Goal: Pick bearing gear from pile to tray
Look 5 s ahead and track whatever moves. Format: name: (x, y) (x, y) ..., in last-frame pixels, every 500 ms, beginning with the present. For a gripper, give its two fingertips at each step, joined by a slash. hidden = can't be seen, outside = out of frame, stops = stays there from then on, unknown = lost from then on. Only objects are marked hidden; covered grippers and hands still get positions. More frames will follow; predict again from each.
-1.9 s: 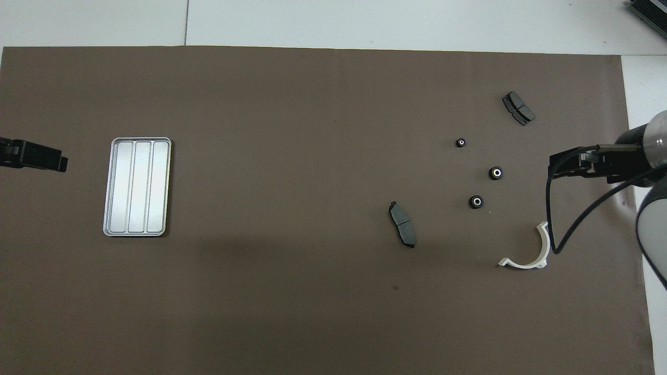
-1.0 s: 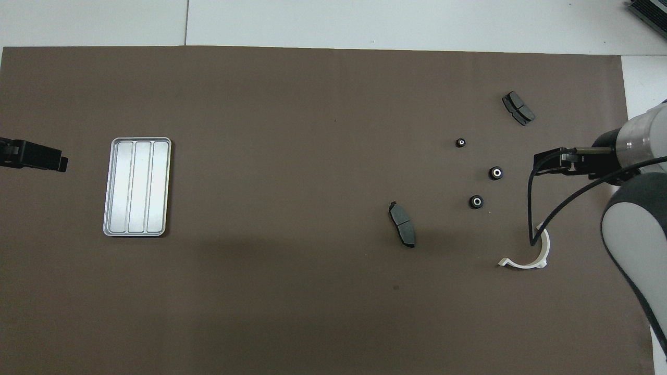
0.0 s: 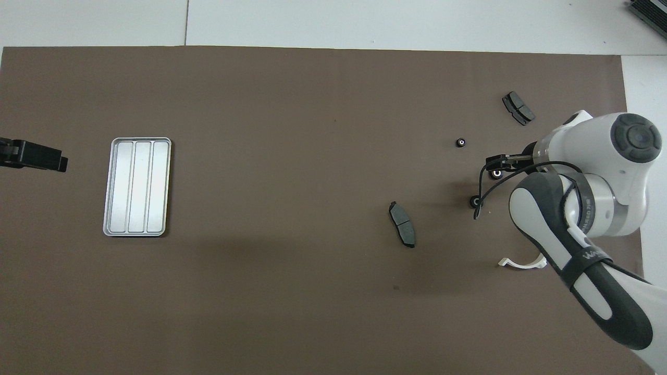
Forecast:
black bearing gear: (496, 173) (496, 173) (496, 173) hidden hidden hidden hidden hidden hidden (313, 206) (313, 206)
robot's left gripper: (56, 163)/outside (56, 163)/outside (56, 163)/outside (56, 163)/outside (56, 163)/outside (56, 163)/outside (56, 163)/outside (56, 163)/outside (66, 169)/(7, 162) (87, 156)/(29, 149) (212, 155)/(160, 155)
robot's right gripper: (530, 166)/(492, 165) (519, 166)/(484, 166) (512, 168)/(489, 168) (507, 168)/(495, 168) (481, 168)/(467, 168) (413, 182)/(399, 180) (352, 190)/(339, 188) (321, 199)/(308, 196) (339, 197)/(306, 192) (407, 177)/(369, 169) (466, 184)/(428, 184)

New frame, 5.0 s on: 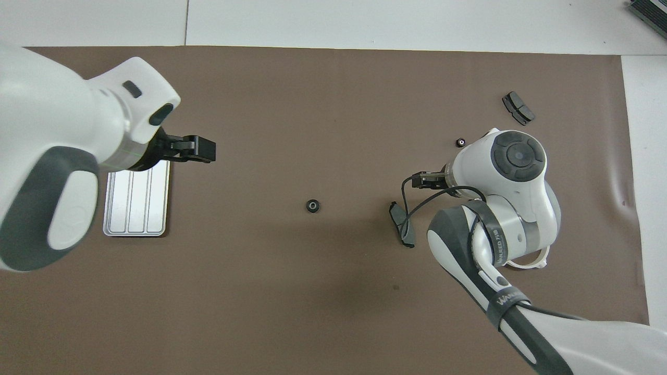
black bearing gear: (313, 206) (313, 206) (313, 206) hidden hidden hidden hidden hidden hidden hidden (183, 162)
robot's left gripper: (204, 154)/(151, 154) (288, 164)/(243, 166) (316, 169)/(279, 172) (322, 192)/(287, 194) (320, 196)/(290, 198) (323, 199)/(297, 200) (324, 199)/(301, 199) (321, 199)/(303, 199) (318, 199)/(305, 199) (290, 175)/(277, 175) (177, 152)/(162, 151)
robot's right gripper: (463, 184)/(425, 183) (496, 194)/(460, 198) (498, 199)/(463, 203) (495, 198)/(464, 201) (487, 199)/(468, 201) (483, 198)/(470, 200) (461, 193)/(447, 194) (456, 193)/(443, 194) (456, 194)/(442, 194) (443, 197)/(429, 197) (379, 206)/(365, 205)

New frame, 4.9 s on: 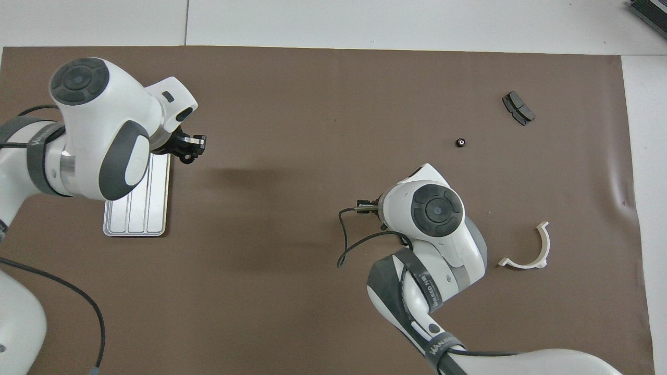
black bearing gear: (188, 157) (164, 178) (140, 200) (126, 206) (120, 207) hidden (120, 207) stops
robot's left gripper: (197, 150)/(182, 150) (134, 172)/(120, 170) (142, 192)/(129, 190) (126, 201)/(113, 198) (131, 194)/(98, 186) (215, 169)/(176, 169) (316, 188)/(276, 192) (336, 188)/(302, 191) (333, 201)/(305, 203) (331, 205)/(307, 207) (326, 207)/(310, 208)
robot's right gripper: (391, 205)/(378, 205) (332, 204)/(319, 202) (331, 205)/(312, 203) (379, 173)/(343, 166) (452, 146)/(416, 143) (472, 140)/(437, 140) (481, 138)/(449, 139) (469, 139)/(456, 139) (467, 139)/(458, 139) (466, 136)/(458, 136) (473, 131)/(464, 132)

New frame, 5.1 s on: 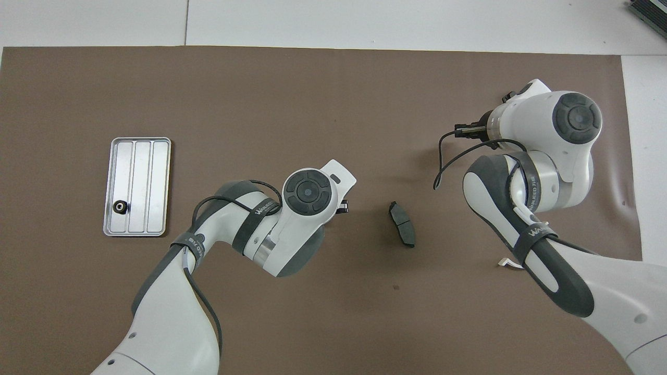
black bearing gear: hidden hidden (262, 158) (173, 162) (132, 177) (126, 180) (125, 179) hidden hidden (125, 179) (125, 179)
robot's left gripper: (325, 207)/(311, 208) (325, 207)/(311, 207) (276, 166)/(262, 167) (172, 162)/(158, 160) (129, 176)/(115, 175) (126, 183)/(112, 181) (132, 174)/(101, 170) (203, 157)/(167, 156) (307, 176)/(275, 180) (341, 177)/(315, 180) (338, 191)/(317, 193)
robot's right gripper: (474, 130)/(465, 131) (474, 128)/(465, 128) (454, 138)/(444, 139) (378, 169)/(369, 169) (339, 196)/(330, 196) (341, 194)/(320, 193) (400, 153)/(362, 147) (494, 117)/(451, 104) (592, 140)/(536, 129) (613, 178)/(555, 168) (616, 187)/(557, 179)

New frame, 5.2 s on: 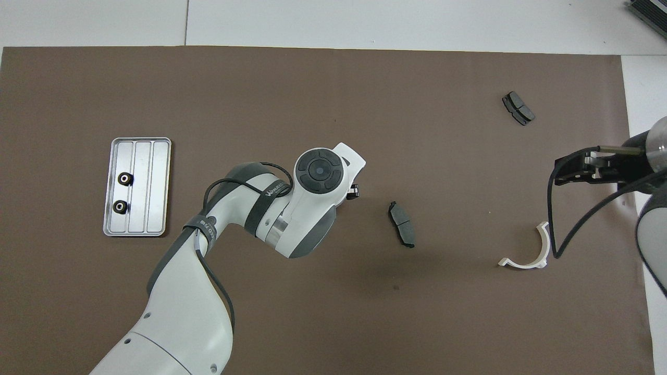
small black bearing gear: hidden hidden hidden hidden (174, 163) (135, 183) (147, 189) (154, 191) stops
robot's left gripper: (338, 195)/(317, 196) (336, 198)/(320, 199) (332, 198)/(323, 199) (279, 158)/(270, 159) (170, 161)/(160, 160) (134, 180)/(124, 179) (142, 186)/(132, 185) (154, 188)/(143, 187) (155, 181)/(134, 179) (112, 166)/(89, 162) (76, 166)/(39, 161)

